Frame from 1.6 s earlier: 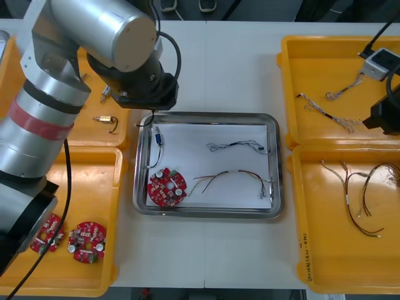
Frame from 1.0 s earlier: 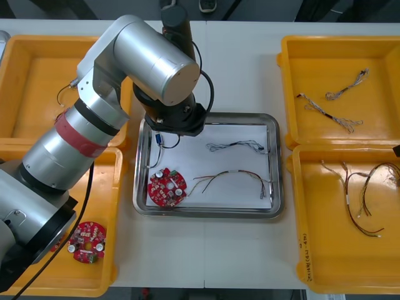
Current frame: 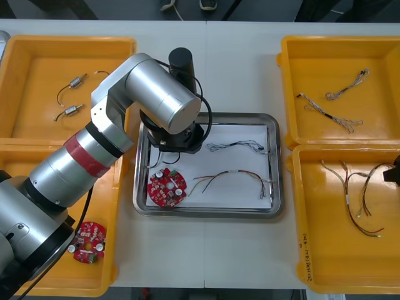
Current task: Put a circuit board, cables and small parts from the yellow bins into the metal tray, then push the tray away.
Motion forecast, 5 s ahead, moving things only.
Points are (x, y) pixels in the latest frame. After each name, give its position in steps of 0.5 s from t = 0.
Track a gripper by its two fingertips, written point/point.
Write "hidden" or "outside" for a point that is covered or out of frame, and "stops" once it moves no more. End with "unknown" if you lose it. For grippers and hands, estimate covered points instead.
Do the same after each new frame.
robot's left gripper: (187, 148)/(178, 147) (192, 148)/(176, 145) (178, 131)/(159, 129) (148, 96)/(128, 96) (108, 93)/(88, 95) (67, 105)/(46, 108) (36, 131)/(15, 133) (27, 160)/(5, 163) (18, 175)/outside stops
robot's right gripper: (385, 177)/outside (386, 178)/outside (387, 178)/outside (391, 179)/outside (393, 179)/outside (393, 179)/outside (368, 175)/(390, 171) (323, 158)/(340, 146) (275, 171)/(286, 152) (251, 197)/(258, 175) (220, 209)/(225, 186)

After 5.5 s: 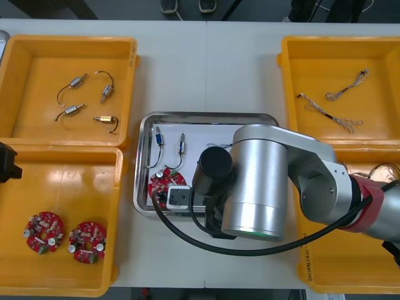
small metal solenoid with black lead: (178, 151) (178, 151) (178, 151) (178, 149) (179, 148) (177, 142) (177, 132) (179, 121) (181, 109) (182, 99) hidden
metal tray with white liner: (208, 165) (208, 165) (208, 165) (208, 164) (208, 162) (206, 156) (206, 144) (208, 131) (210, 119) (210, 107) (212, 95)
round red circuit board: (167, 187) (167, 187) (167, 187) (167, 186) (166, 184) (164, 178) (165, 167) (168, 154) (171, 141) (172, 129) (174, 117)
small bluish solenoid with black lead: (157, 146) (157, 146) (157, 146) (157, 144) (158, 143) (156, 138) (155, 128) (158, 117) (161, 106) (162, 95) (163, 85)
multicolored wire harness: hidden (230, 181) (230, 181) (230, 180) (230, 179) (228, 172) (228, 160) (230, 147) (232, 134) (232, 122) (233, 110)
robot's right gripper: (215, 221)/(217, 198) (210, 228)/(211, 206) (208, 228)/(209, 207) (209, 224)/(210, 206) (209, 217)/(209, 210) (207, 207)/(207, 201) (208, 195)/(208, 189) (213, 179)/(213, 173) (213, 166)/(213, 160) (212, 152)/(212, 146) (216, 139)/(215, 134)

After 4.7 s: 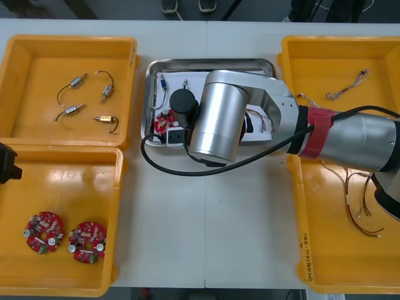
small metal solenoid with black lead: (182, 94) hidden hidden hidden (185, 63) (185, 59) stops
metal tray with white liner: (211, 102) (212, 91) (210, 83) (210, 75) (212, 69) (213, 65) stops
round red circuit board: (172, 124) (175, 112) (173, 105) (173, 97) (175, 90) stops
small bluish solenoid with black lead: (162, 91) (164, 81) (162, 74) (162, 67) (165, 59) (165, 55) stops
multicolored wire harness: (232, 118) (234, 106) (232, 97) (232, 90) (233, 83) (234, 80) stops
robot's right gripper: (213, 147)/(213, 142) (216, 135)/(216, 130) (211, 127)/(211, 122) (214, 116)/(214, 112) (214, 109)/(214, 104) (214, 106)/(214, 101) (214, 108)/(214, 99) (218, 117)/(219, 99) (223, 113)/(225, 93) (235, 110)/(244, 90) (252, 111)/(269, 98)

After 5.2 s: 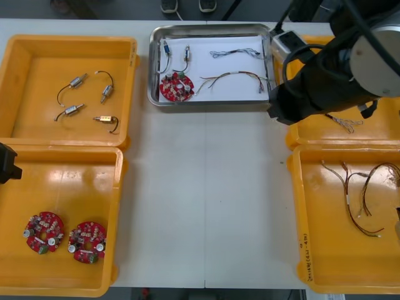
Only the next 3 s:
robot's right gripper: (270, 114)/(290, 104) (341, 133)/(363, 128) (382, 148)/outside (387, 154)/outside stops

